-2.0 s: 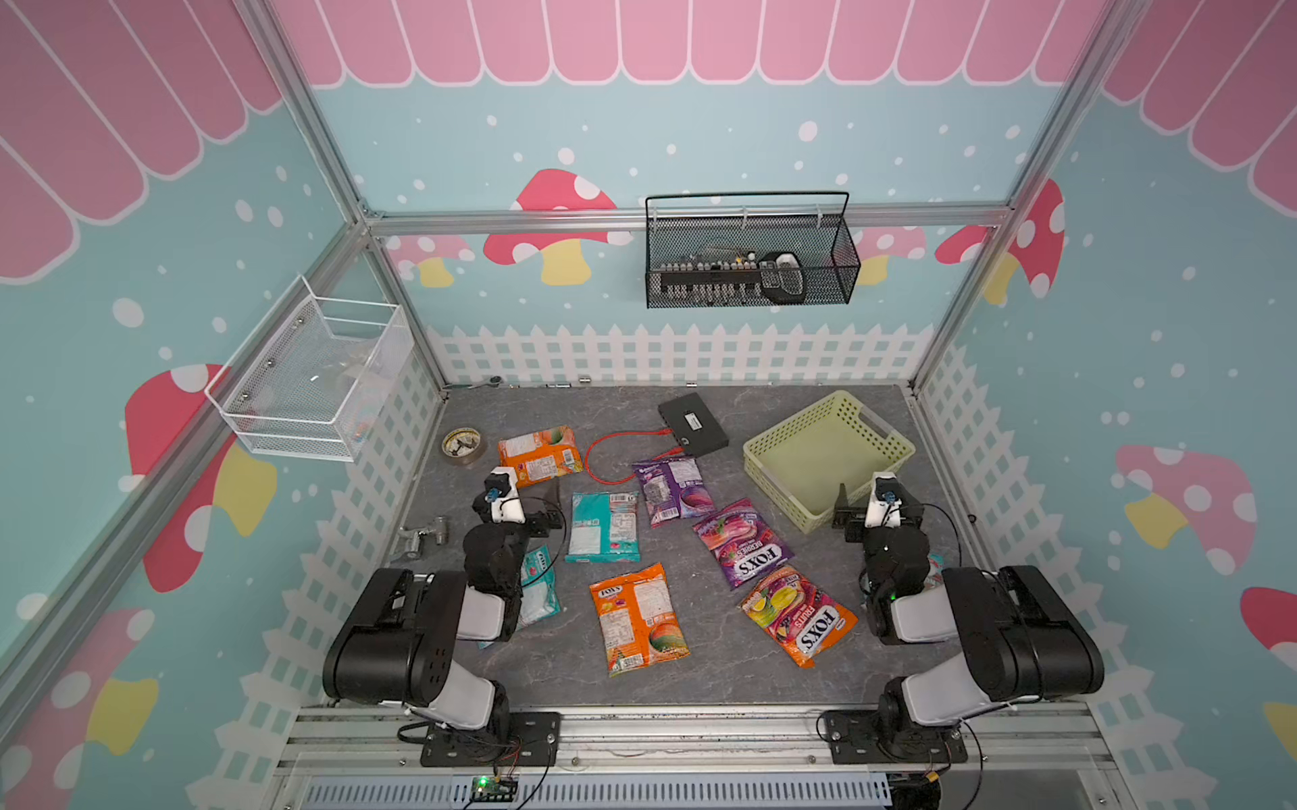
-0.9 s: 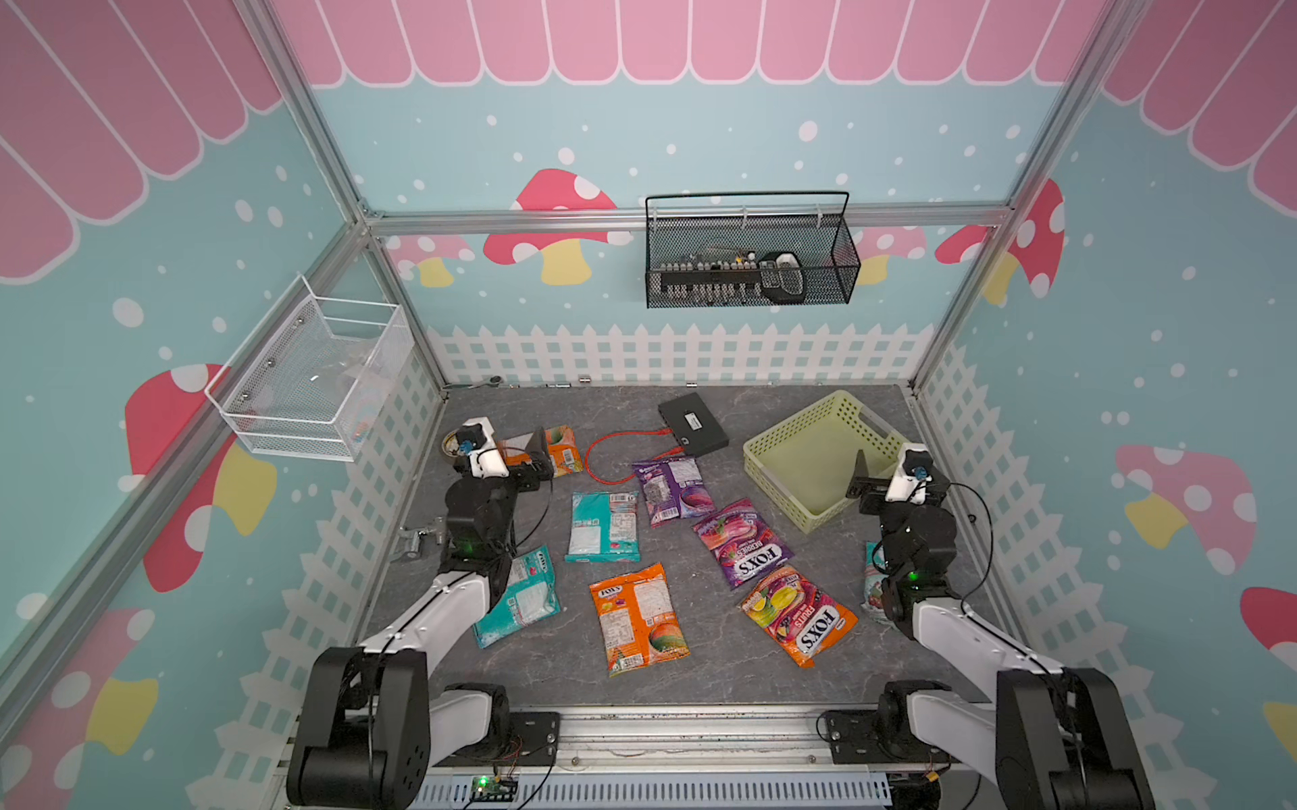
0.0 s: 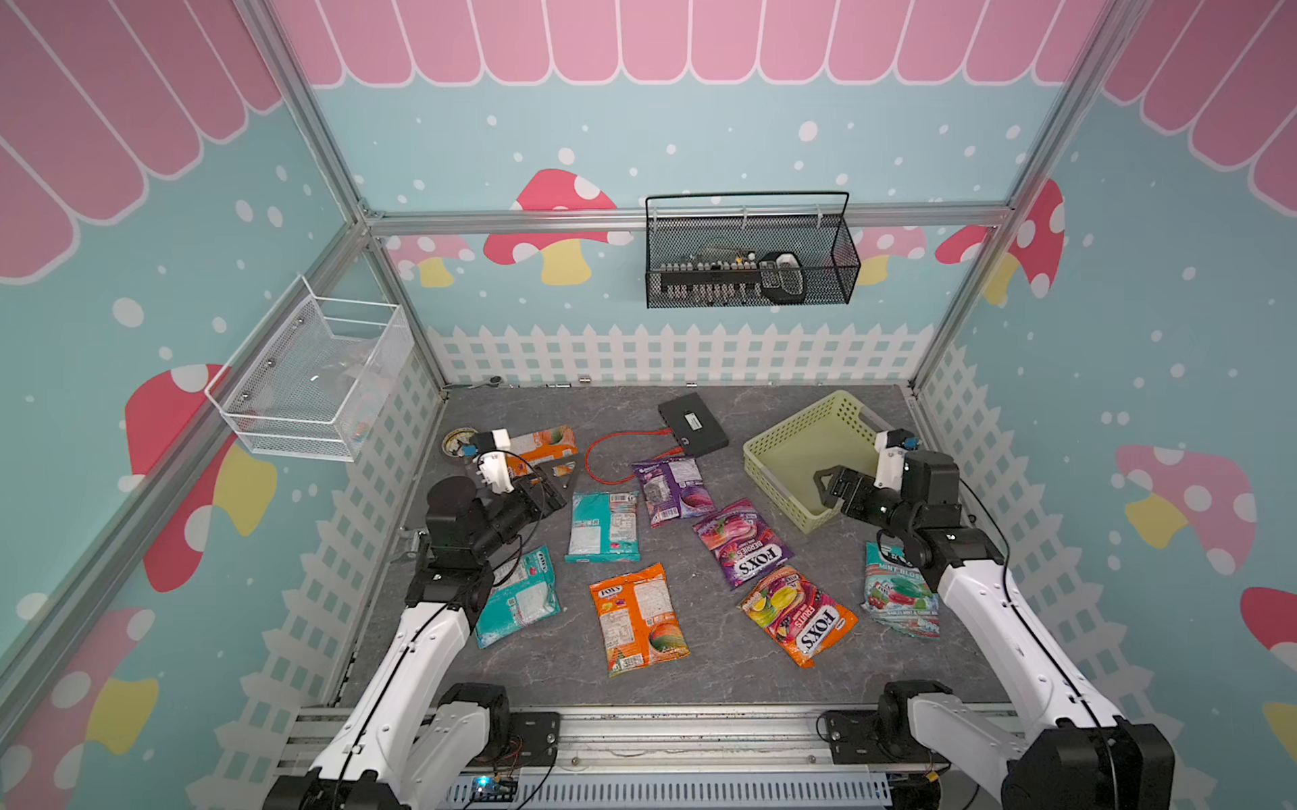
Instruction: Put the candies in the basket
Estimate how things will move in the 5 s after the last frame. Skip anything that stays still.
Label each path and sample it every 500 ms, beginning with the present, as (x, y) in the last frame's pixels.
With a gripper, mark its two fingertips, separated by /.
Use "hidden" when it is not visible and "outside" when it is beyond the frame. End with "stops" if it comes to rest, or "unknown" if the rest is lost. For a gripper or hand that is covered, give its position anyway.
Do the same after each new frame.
purple Fox's berries candy bag: (742, 543) (742, 543) (742, 543) (742, 542) (742, 541) (740, 541) (740, 541) (750, 522) (768, 460) (828, 438) (832, 437)
robot's left gripper: (554, 472)/(582, 459) (671, 511)/(708, 518) (701, 541)/(720, 549) (714, 546)/(731, 553) (725, 548)/(741, 554) (723, 550)/(739, 556) (721, 551)/(737, 557) (715, 512)/(736, 523) (659, 509)/(700, 528) stops
robot's right gripper: (816, 476)/(858, 491) (783, 535)/(807, 540) (785, 546)/(804, 552) (775, 553)/(797, 561) (769, 547)/(790, 554) (764, 540)/(779, 545) (763, 539)/(764, 540) (759, 509)/(760, 509) (777, 443)/(779, 443) (843, 410)/(844, 411) (836, 410)/(837, 411)

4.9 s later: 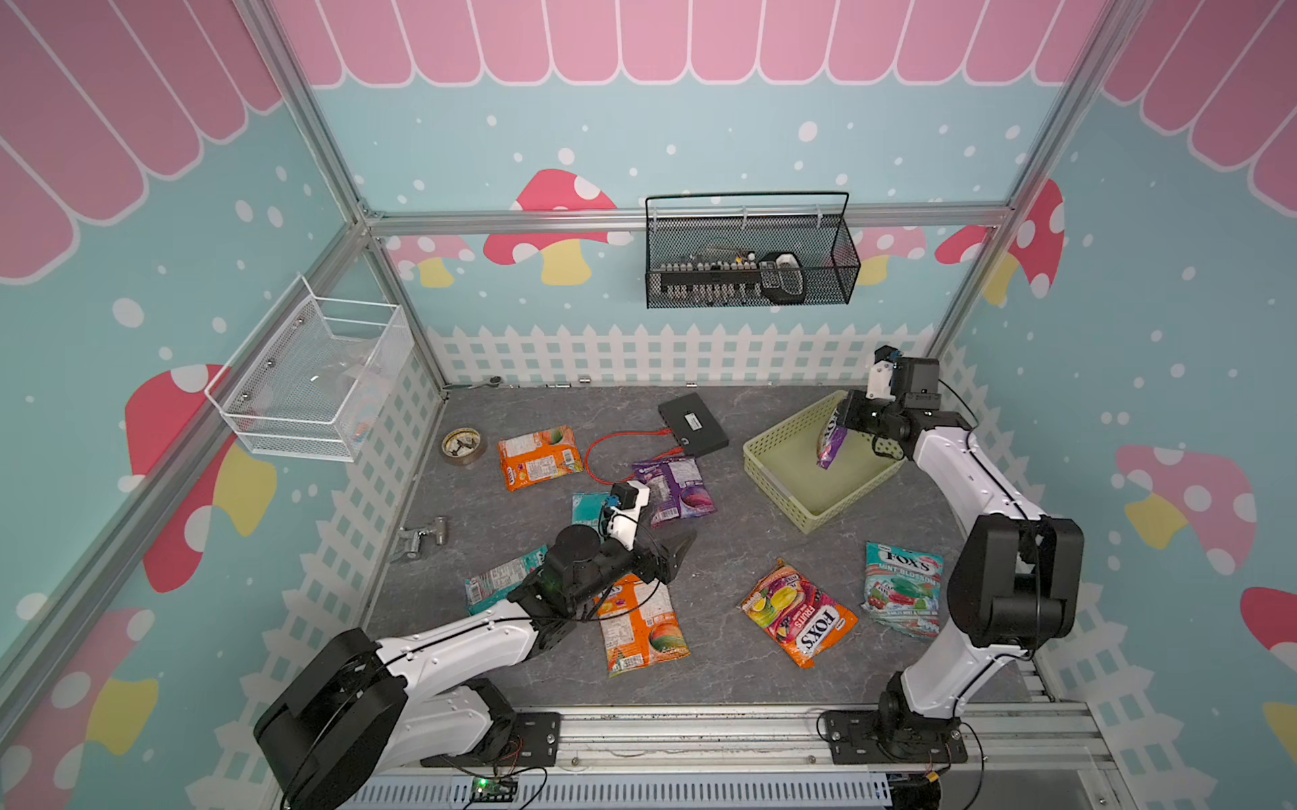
orange Fox's fruits candy bag: (798, 614) (798, 614) (798, 614) (798, 614) (798, 614) (798, 614) (795, 613) (781, 609) (766, 605) (750, 603) (743, 605)
robot's left gripper: (655, 507)/(695, 534) (652, 503)/(693, 531) (652, 503)/(693, 530) (652, 503)/(693, 530) (651, 504)/(693, 530) (658, 507)/(694, 527) (702, 556)/(716, 565) (728, 577)/(740, 584) (725, 586)/(737, 593) (720, 582)/(726, 585) (713, 584)/(718, 586)
robot's right gripper: (840, 406)/(841, 406) (853, 420)/(856, 421) (865, 431)/(868, 432) (873, 422)/(880, 423) (865, 435)/(878, 437) (839, 457)/(870, 467) (828, 569)/(861, 594) (819, 603)/(850, 633) (790, 585)/(817, 609) (774, 582)/(800, 597) (765, 581)/(790, 594)

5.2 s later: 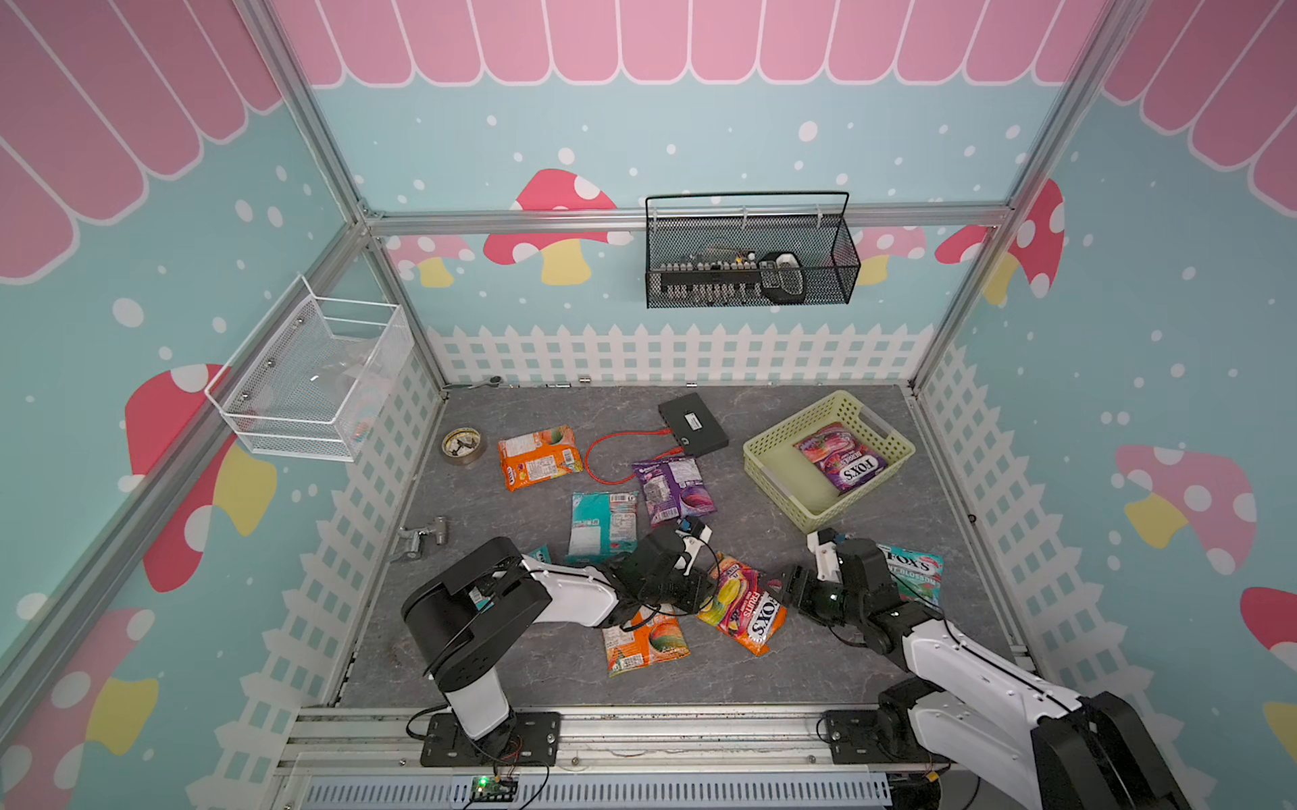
orange Fox's fruits candy bag: (742, 605) (740, 605) (741, 597) (752, 540) (769, 468) (781, 454) (792, 454) (797, 458) (794, 470) stops
robot's left gripper: (711, 584)/(717, 587) (708, 582)/(715, 585) (706, 581)/(713, 584) (691, 529)/(716, 542) (665, 530)/(706, 561) (671, 527)/(710, 563) (673, 529)/(711, 565) (673, 529)/(711, 565) (672, 529)/(711, 565) (665, 524)/(706, 556) (632, 541)/(659, 543)
robot's right gripper: (761, 581)/(783, 595) (763, 592)/(777, 601) (770, 585)/(772, 586) (772, 522)/(774, 522) (785, 448)/(787, 448) (833, 412)/(836, 412) (817, 421)/(820, 421) (817, 435)/(820, 435) (815, 461)/(822, 464) (816, 461)/(838, 469) (759, 510)/(783, 514)

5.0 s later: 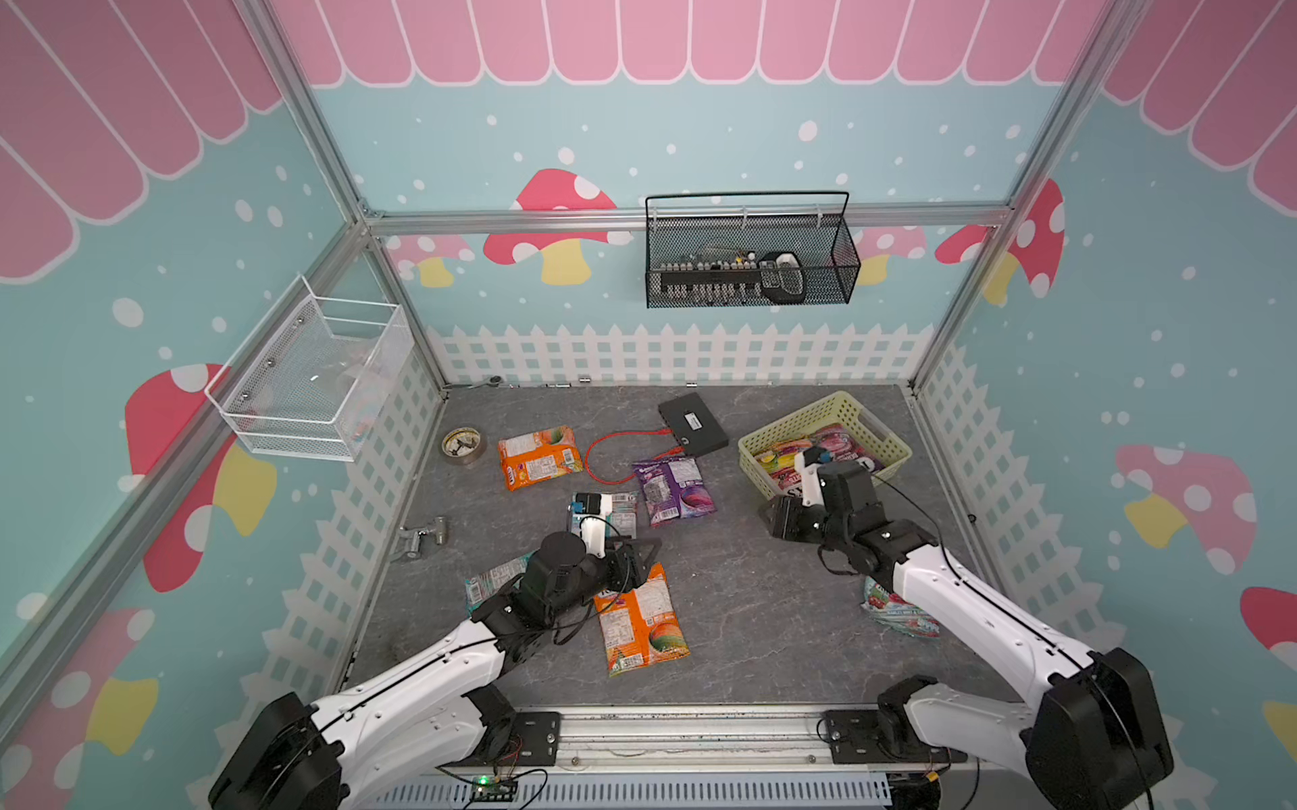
orange candy bag with white labels: (638, 618) (638, 618) (638, 618) (640, 616) (651, 585) (727, 494) (811, 425) (843, 441) (835, 448) stops
robot's left gripper: (632, 540)/(659, 543) (605, 594)/(620, 588) (601, 603)/(618, 595) (600, 604)/(619, 594) (597, 583)/(628, 571) (600, 523)/(643, 525) (606, 521)/(648, 532) (609, 520)/(650, 534) (606, 521)/(648, 533) (604, 520)/(647, 531) (598, 526)/(638, 537)
robot's right gripper: (759, 510)/(784, 513) (678, 585)/(697, 580) (655, 599)/(673, 594) (650, 592)/(657, 591) (657, 561)/(659, 560) (730, 475)/(733, 474) (817, 410)/(820, 409) (845, 415)/(848, 414) (849, 418)/(851, 416) (852, 414)/(868, 408) (849, 449)/(877, 456)

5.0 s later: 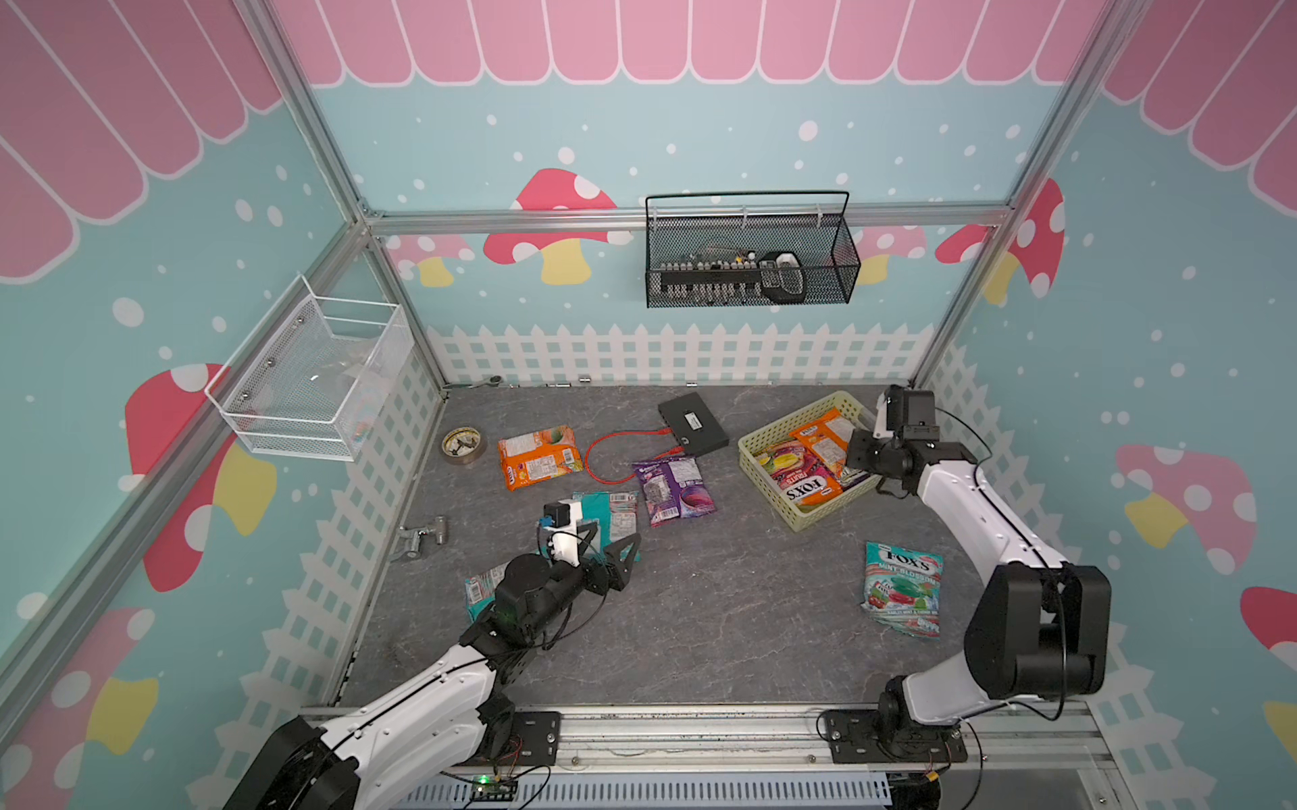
teal Fox's mint candy bag: (902, 587) (900, 587) (879, 588) (845, 590) (825, 591) (819, 590) (809, 587) (807, 575) (804, 560) (803, 520) (810, 458)
robot's left gripper: (598, 526)/(638, 537) (634, 543)/(661, 560) (676, 563)/(695, 579) (704, 573)/(717, 582) (742, 580)/(753, 584) (794, 580)/(800, 582) (786, 589)/(788, 590) (782, 589)/(785, 590) (774, 591)/(778, 592) (726, 532)/(743, 536) (665, 500)/(691, 506)
robot's right gripper: (849, 449)/(877, 456) (877, 540)/(917, 568) (883, 554)/(928, 589) (830, 551)/(872, 582) (824, 561)/(865, 590) (820, 569)/(853, 589) (812, 569)/(836, 582) (810, 570)/(833, 581) (819, 564)/(820, 564) (817, 503)/(818, 503) (824, 433)/(825, 433)

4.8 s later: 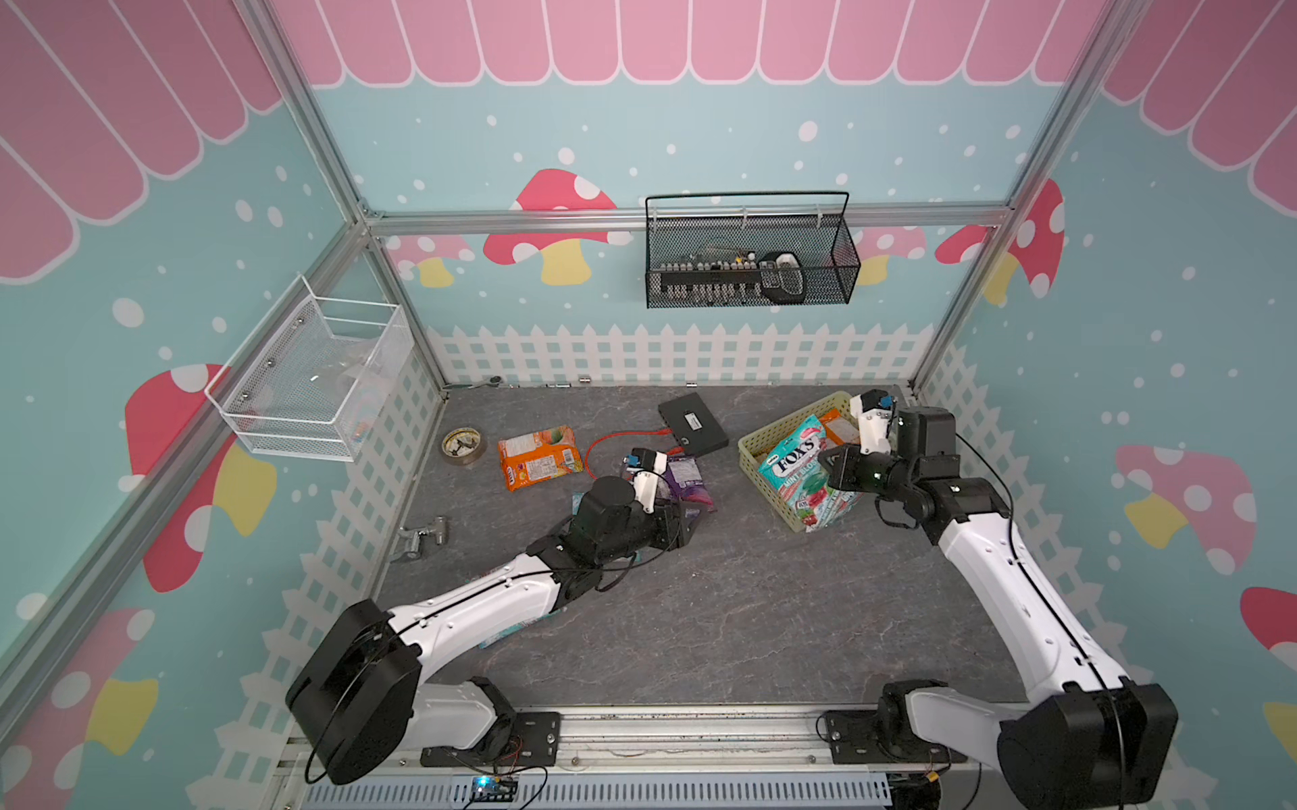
teal Fox's mint candy bag: (805, 474) (819, 433) (796, 460) stops
purple candy bag with white labels: (673, 486) (673, 486) (673, 486) (673, 486) (673, 486) (673, 486) (671, 488) (676, 485) (693, 473) (769, 437) (833, 428)
robot's left gripper: (680, 505)/(706, 509) (654, 507)/(682, 512) (646, 508)/(675, 512) (632, 513)/(662, 513) (577, 505)/(594, 497) (637, 509)/(646, 505) (655, 511)/(660, 508) (652, 516)/(658, 513) (651, 492)/(661, 489) (646, 502)/(663, 501) (640, 505)/(657, 504)
robot's right gripper: (821, 456)/(822, 456) (824, 416)/(825, 416) (797, 447)/(799, 447) (802, 446)/(827, 448) (771, 464)/(796, 469) (692, 482)/(719, 480) (682, 498)/(708, 497) (690, 494)/(692, 493) (705, 479)/(708, 478) (787, 440)/(789, 439) (844, 432)/(846, 430)

